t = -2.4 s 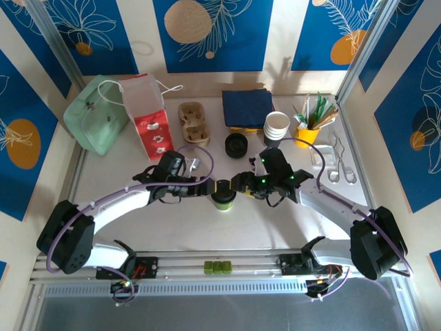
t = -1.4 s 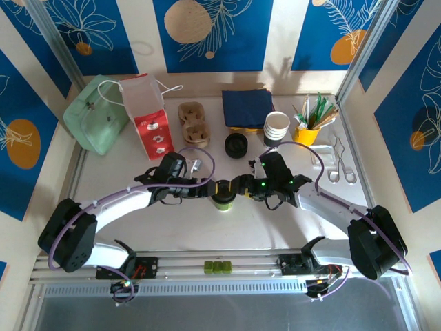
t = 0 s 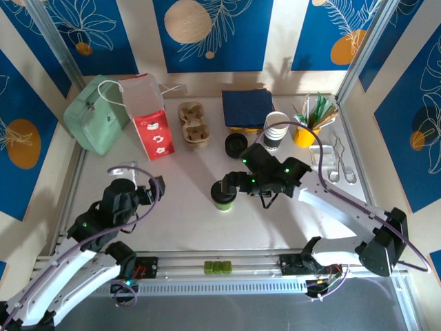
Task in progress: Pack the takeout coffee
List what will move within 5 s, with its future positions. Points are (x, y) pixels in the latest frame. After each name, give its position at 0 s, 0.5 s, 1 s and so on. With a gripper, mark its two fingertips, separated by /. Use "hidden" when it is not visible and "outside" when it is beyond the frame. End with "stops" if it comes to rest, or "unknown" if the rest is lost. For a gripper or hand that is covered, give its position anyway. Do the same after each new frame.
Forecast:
green coffee cup with black lid: (223, 195) (223, 195) (223, 195) (223, 195) (223, 195) (223, 195) (231, 192) (255, 182) (279, 170) (296, 164) (301, 161)
robot's left gripper: (133, 180)/(159, 177) (119, 189)/(147, 185) stops
robot's right gripper: (228, 187)/(252, 189) (223, 188)/(250, 184) (219, 192)/(245, 187) (214, 193)/(237, 188) (213, 193)/(235, 188) (215, 192)/(234, 188) (220, 189)/(239, 186) (249, 177)/(268, 177) (277, 162)/(296, 166) (296, 156)/(314, 162) (298, 155)/(316, 161)

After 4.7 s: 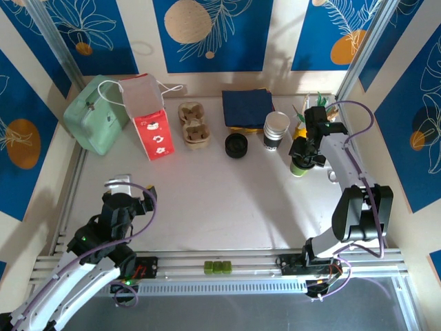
robot's left gripper: (122, 189)/(149, 187) (123, 189)/(150, 187) (123, 190)/(150, 187) (124, 190)/(151, 188) (129, 190)/(156, 189) (160, 177)/(183, 177) (179, 155)/(200, 151) (187, 144)/(200, 138) (184, 143)/(194, 136) (185, 141)/(191, 135) (186, 139)/(191, 135)
robot's right gripper: (298, 155)/(315, 161) (297, 154)/(315, 160) (296, 154)/(316, 161) (299, 147)/(320, 155) (277, 148)/(298, 156) (247, 176)/(267, 179) (237, 178)/(255, 179) stops

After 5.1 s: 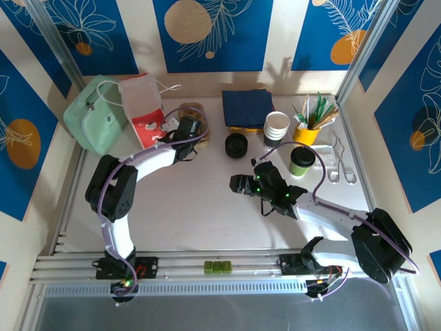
brown cardboard cup carrier: (194, 123) (195, 121) (198, 117) (205, 141) (212, 165) (217, 180) (218, 180) (218, 180) stops
robot's left gripper: (186, 139)/(190, 135) (187, 135)/(189, 133) (189, 126)/(190, 126) (184, 127)/(185, 127) (186, 168)/(187, 168) (195, 180)/(195, 180) stops
robot's right gripper: (235, 180)/(252, 181) (234, 180)/(251, 181) (234, 180)/(251, 181) (236, 176)/(253, 176) (237, 173)/(256, 171) (223, 183)/(242, 178) (220, 186)/(237, 181) (217, 184)/(234, 178) stops

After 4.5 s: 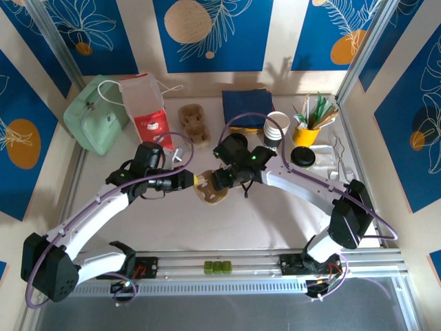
brown cardboard cup carrier: (218, 180) (222, 181) (225, 182) (228, 183) (232, 187) (234, 189) (236, 189) (237, 190) (238, 191) (239, 191) (243, 184)
red and white paper bag: (147, 117) (147, 117) (147, 117) (147, 117) (147, 117) (147, 117) (147, 117) (147, 118) (148, 128) (152, 151) (167, 161)
robot's left gripper: (196, 181)/(196, 181) (196, 181)/(196, 181) (190, 179)/(196, 177) (143, 141)/(155, 134) (122, 117)/(134, 108) (119, 116)/(131, 108) (123, 115)/(131, 110) (125, 113)/(125, 112) (128, 122)/(128, 122) (130, 150)/(130, 150) (140, 165)/(140, 165)
robot's right gripper: (219, 183)/(232, 177) (220, 182)/(230, 178) (223, 184)/(232, 180) (227, 185)/(236, 181) (231, 190)/(240, 186) (232, 191)/(241, 187) (234, 192)/(244, 188) (235, 192)/(244, 188) (237, 192)/(247, 189) (237, 193)/(247, 190) (237, 187)/(247, 184)

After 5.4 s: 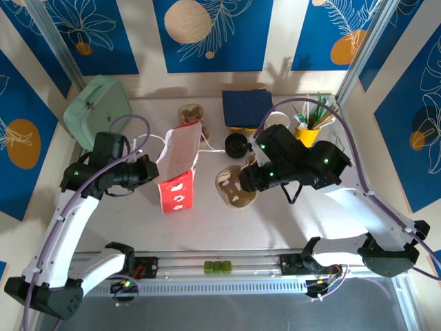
brown cardboard cup carrier: (247, 178) (256, 174) (258, 173) (253, 170) (244, 165) (232, 156) (229, 148) (220, 156) (219, 162) (218, 168) (218, 171)
red and white paper bag: (178, 168) (197, 171) (207, 173) (213, 174) (216, 174) (216, 174) (216, 174) (216, 174) (216, 176) (216, 177) (216, 180)
robot's left gripper: (158, 172)/(159, 172) (180, 173)/(181, 173) (189, 170)/(189, 170) (197, 169)/(197, 169) (190, 176)/(197, 174) (177, 173)/(187, 171) (169, 174)/(180, 172) (163, 174)/(175, 171) stops
robot's right gripper: (243, 181)/(254, 177) (256, 178)/(267, 174) (255, 176)/(266, 171) (254, 172)/(265, 167) (242, 168)/(251, 162) (230, 157)/(237, 147) (229, 145)/(235, 134) (219, 153)/(224, 141) (220, 162)/(224, 150) (219, 171)/(222, 159) (219, 175)/(222, 164)

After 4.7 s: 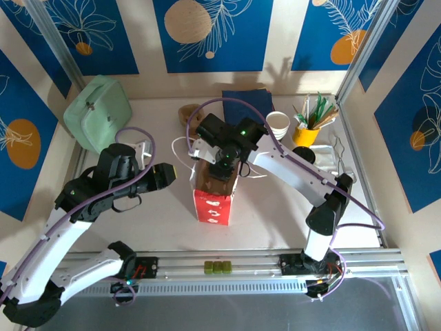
brown cardboard cup carrier: (218, 170) (218, 172) (217, 174) (216, 176) (215, 176) (216, 177) (216, 178) (215, 180) (214, 183) stops
robot's left gripper: (162, 174)/(174, 171) (162, 175)/(175, 171) (164, 174)/(176, 171) (165, 176)/(177, 173) (182, 171)/(191, 168) (187, 175)/(192, 174) (184, 173)/(186, 172) (186, 172)/(187, 172) stops
robot's right gripper: (218, 173)/(222, 162) (219, 177)/(223, 165) (220, 182)/(224, 171) (217, 183)/(221, 172) (215, 183)/(219, 173) (217, 184)/(220, 173) (219, 187)/(223, 176) (217, 187)/(221, 177) (217, 190)/(221, 179) (217, 191)/(220, 180) (217, 193)/(220, 181)

